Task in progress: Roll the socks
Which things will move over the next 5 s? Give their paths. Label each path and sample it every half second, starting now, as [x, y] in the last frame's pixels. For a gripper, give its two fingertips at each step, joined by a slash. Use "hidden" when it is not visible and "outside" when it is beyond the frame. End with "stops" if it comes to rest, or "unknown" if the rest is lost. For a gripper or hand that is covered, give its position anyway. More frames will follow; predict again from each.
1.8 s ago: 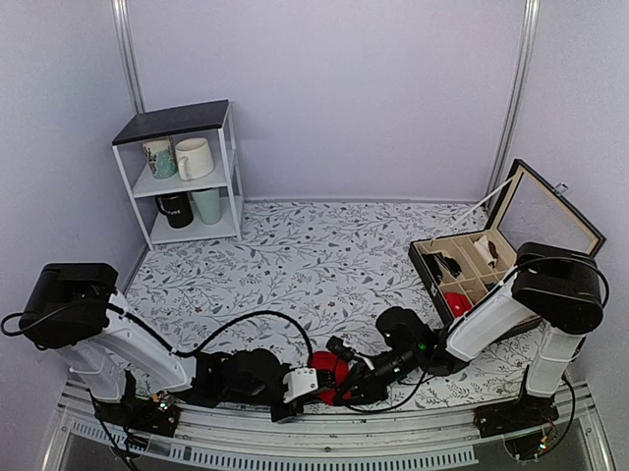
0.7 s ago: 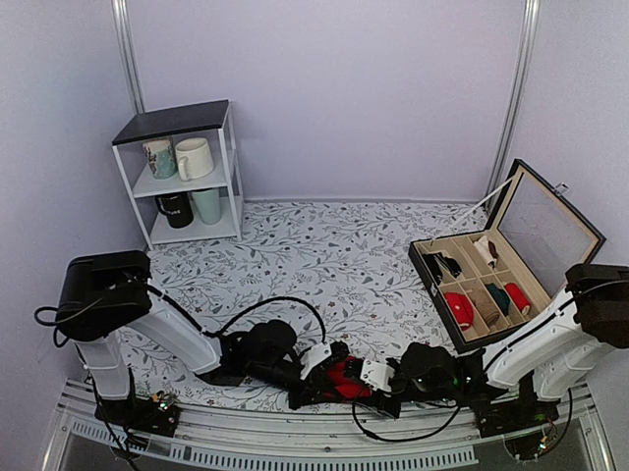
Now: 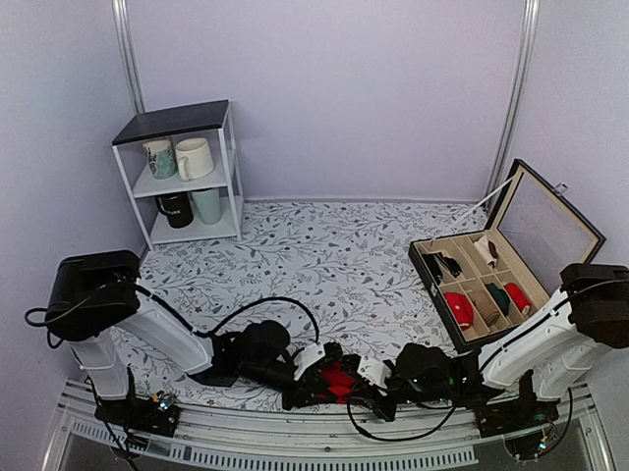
red socks: [339, 382] [330, 381] [326, 383] [328, 383] [332, 383] [327, 381] [322, 381] [318, 381] [303, 386] stops
robot's left gripper: [332, 392]/[333, 398] [317, 370]/[321, 404] [311, 376]/[315, 407] [319, 395]/[320, 399] [321, 395]/[322, 397] [316, 393]/[317, 395] [316, 394]/[317, 396] [315, 395]/[315, 398] [295, 386]/[298, 400] [290, 391]/[294, 413] [299, 385]/[306, 408]
robot's right gripper: [344, 396]/[346, 390] [338, 397]/[339, 393] [334, 398]/[335, 395] [333, 398]/[335, 396] [333, 396]/[338, 387] [352, 400]/[357, 377] [337, 406]/[342, 383] [332, 396]/[334, 389] [319, 399]/[321, 393] stops

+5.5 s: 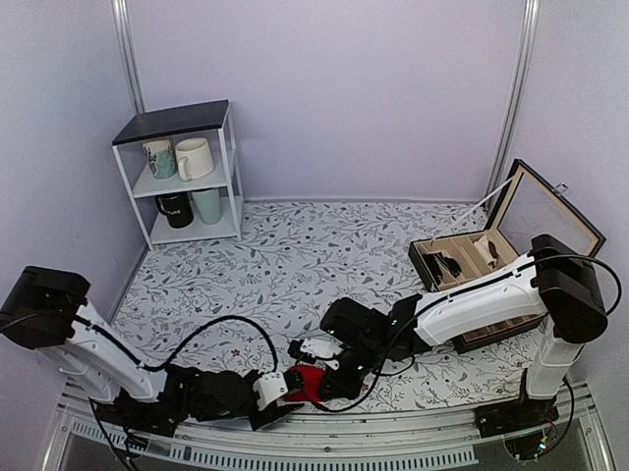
robot's left gripper: [295, 385]/[302, 405] [262, 363]/[263, 364] [270, 383]/[270, 383] [287, 387]/[287, 387] [288, 386]/[289, 388] [277, 374]/[282, 389] [276, 377]/[284, 401] [287, 379]/[294, 406] [291, 385]/[295, 398] [294, 389]/[298, 398] [299, 390]/[301, 394]
robot's right gripper: [320, 397]/[322, 392] [321, 396]/[323, 391] [320, 395]/[322, 390] [320, 394]/[322, 390] [319, 396]/[319, 390] [315, 392]/[316, 387] [313, 391]/[314, 386] [313, 391]/[314, 387] [313, 391]/[315, 386] [314, 390]/[315, 386] [317, 386]/[322, 375]

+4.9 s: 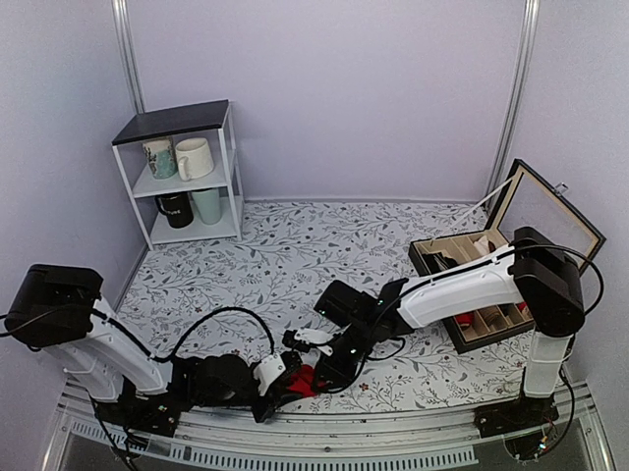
red socks: [300, 381] [310, 383] [310, 385] [311, 386] [310, 387] [307, 386] [303, 381] [305, 379] [306, 379] stops
robot's left gripper: [298, 390]/[300, 395] [305, 392]/[306, 396] [307, 395]/[308, 399] [307, 395]/[308, 399] [307, 396]/[309, 400] [304, 391]/[307, 400] [279, 362]/[285, 375] [277, 376]/[285, 397] [286, 370]/[296, 396] [295, 379]/[299, 390] [299, 381]/[300, 383]
robot's right gripper: [315, 388]/[319, 378] [347, 379]/[353, 357] [327, 392]/[328, 366] [320, 403]/[320, 381] [317, 399]/[318, 385] [314, 394]/[314, 390] [309, 384]/[310, 381] [313, 380]/[315, 379] [313, 380]/[315, 379] [314, 381]/[315, 380] [316, 381]/[320, 378]

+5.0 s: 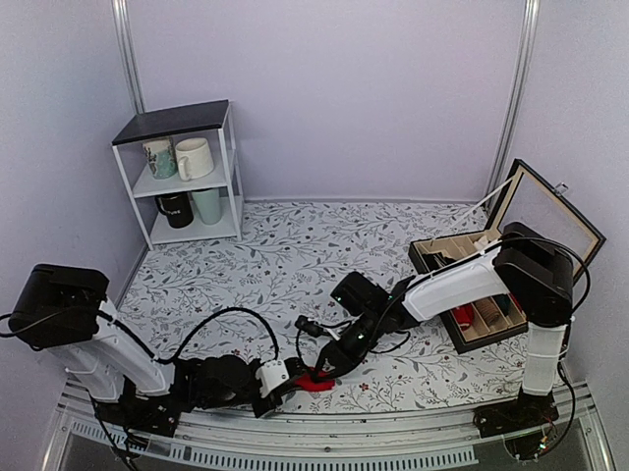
red socks: [311, 379] [313, 377] [317, 378] [318, 379] [320, 381] [322, 377] [388, 269] [457, 239] [466, 242] [471, 248] [469, 252]
robot's left gripper: [299, 382]/[300, 383] [303, 383]/[304, 384] [308, 384]/[309, 386] [309, 384]/[310, 386] [309, 384]/[310, 386] [285, 353]/[304, 391] [265, 337]/[287, 375] [277, 339]/[298, 377] stops
robot's right gripper: [316, 382]/[319, 379] [321, 365]/[331, 349] [324, 377]/[334, 358] [315, 386]/[324, 368] [317, 387]/[319, 382] [318, 378]/[320, 375] [383, 267]/[387, 266] [460, 236]/[464, 236] [471, 237]/[475, 238] [475, 249]/[479, 250] [470, 256]/[474, 256]

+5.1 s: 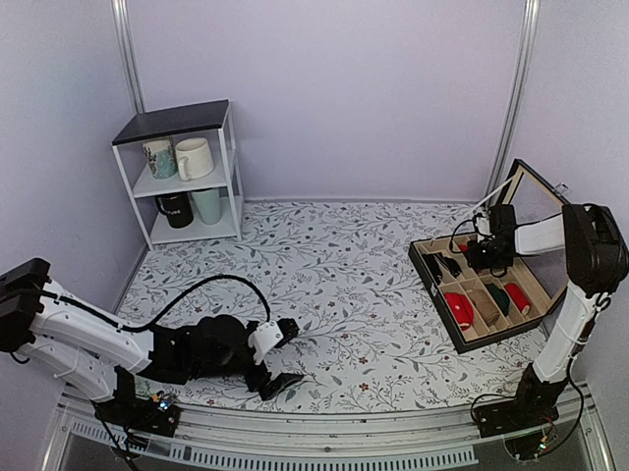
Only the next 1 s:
robot's right gripper: [470, 256]/[474, 256] [465, 254]/[479, 255] [468, 236]/[484, 239]

